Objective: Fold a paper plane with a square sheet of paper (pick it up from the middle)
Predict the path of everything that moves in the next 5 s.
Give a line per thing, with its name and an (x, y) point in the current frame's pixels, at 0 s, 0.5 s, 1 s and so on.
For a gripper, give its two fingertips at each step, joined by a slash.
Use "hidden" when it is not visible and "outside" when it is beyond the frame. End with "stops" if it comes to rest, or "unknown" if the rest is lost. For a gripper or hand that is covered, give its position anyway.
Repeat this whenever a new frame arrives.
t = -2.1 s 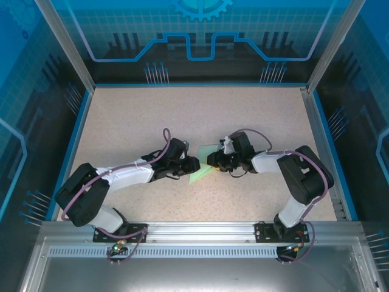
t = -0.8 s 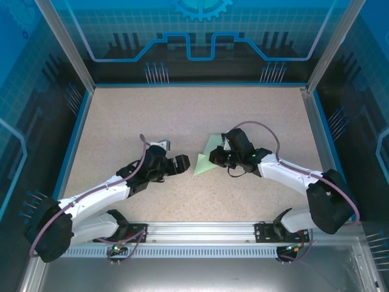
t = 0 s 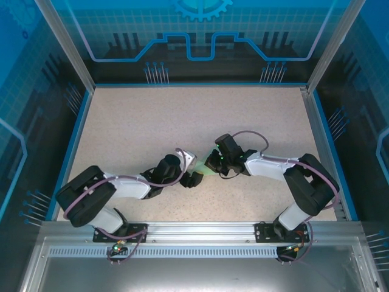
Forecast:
robot's left gripper: (189, 164)/(201, 174) (197, 166)/(204, 174) (201, 168)/(204, 172) (202, 171)/(204, 173) (206, 169)/(207, 169) (207, 169)/(207, 169) (205, 169)/(208, 169) (207, 166)/(211, 166) (208, 168)/(210, 168) (202, 164)/(206, 163) (205, 166)/(207, 166)
robot's right gripper: (207, 165)/(207, 165) (207, 166)/(207, 166) (207, 165)/(207, 165) (212, 157)/(218, 162) (215, 160)/(220, 163) stops

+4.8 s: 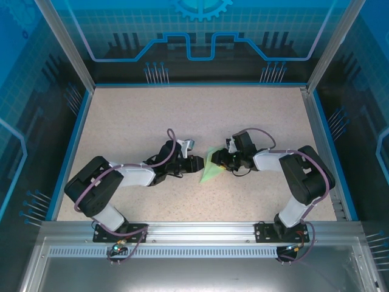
robot's left gripper: (201, 164)/(205, 163) (208, 167)/(209, 167) (210, 165)/(211, 165) (210, 170)/(211, 170) (208, 171)/(208, 171) (207, 171)/(208, 171) (207, 172)/(207, 172) (206, 172)/(206, 172) (206, 172)/(206, 171) (208, 164)/(208, 164) (207, 167)/(207, 167)

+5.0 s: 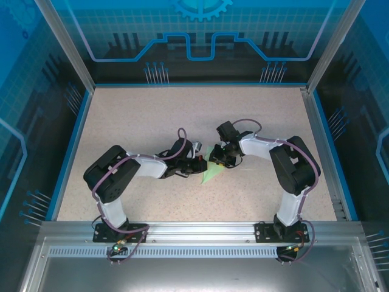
robot's right gripper: (213, 162)/(218, 164) (213, 162)/(218, 164) (212, 162)/(218, 164) (212, 160)/(215, 161) (210, 167)/(210, 167) (209, 165)/(209, 165) (212, 163)/(212, 163) (214, 157)/(214, 157) (212, 161)/(212, 161) (220, 149)/(220, 149) (223, 136)/(223, 136)

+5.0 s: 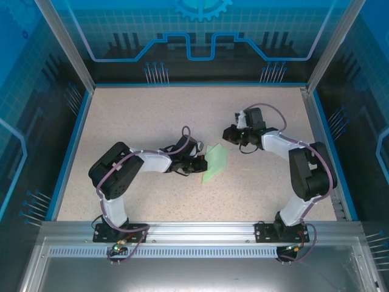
robot's left gripper: (206, 169)/(206, 168) (206, 169)/(206, 169) (206, 169)/(206, 169) (206, 169)/(206, 169) (206, 169)/(206, 169) (206, 169)/(207, 169) (206, 170)/(206, 170) (208, 172)/(209, 172) (207, 176)/(208, 176) stops
robot's right gripper: (223, 137)/(223, 137) (213, 158)/(213, 158) (217, 152)/(217, 152) (222, 146)/(222, 146) (218, 150)/(219, 150) (210, 162)/(210, 162) stops

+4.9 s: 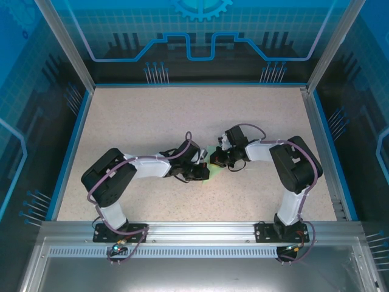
robot's left gripper: (208, 177)/(209, 177) (205, 181)/(206, 181) (205, 182)/(205, 182) (208, 176)/(209, 175) (208, 175)/(208, 175) (202, 184)/(203, 184) (205, 173)/(205, 173) stops
robot's right gripper: (210, 163)/(210, 163) (210, 163)/(210, 163) (210, 163)/(210, 163) (210, 163)/(210, 163) (210, 163)/(210, 163) (210, 163)/(210, 163) (210, 163)/(210, 163) (210, 163)/(210, 163) (210, 167)/(210, 167) (209, 170)/(209, 170) (208, 173)/(208, 173)

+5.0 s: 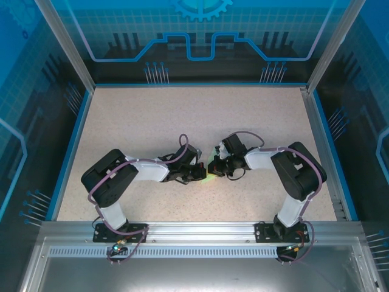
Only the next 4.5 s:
green folded paper: (216, 164) (227, 155) (227, 155) (218, 159) stops
robot's right gripper: (208, 173)/(208, 173) (217, 163)/(217, 163) (216, 161)/(216, 161) (209, 168)/(209, 168) (209, 168)/(209, 168) (210, 168)/(210, 168) (220, 162)/(220, 162) (215, 161)/(215, 161) (212, 163)/(212, 163) (230, 146)/(230, 146)

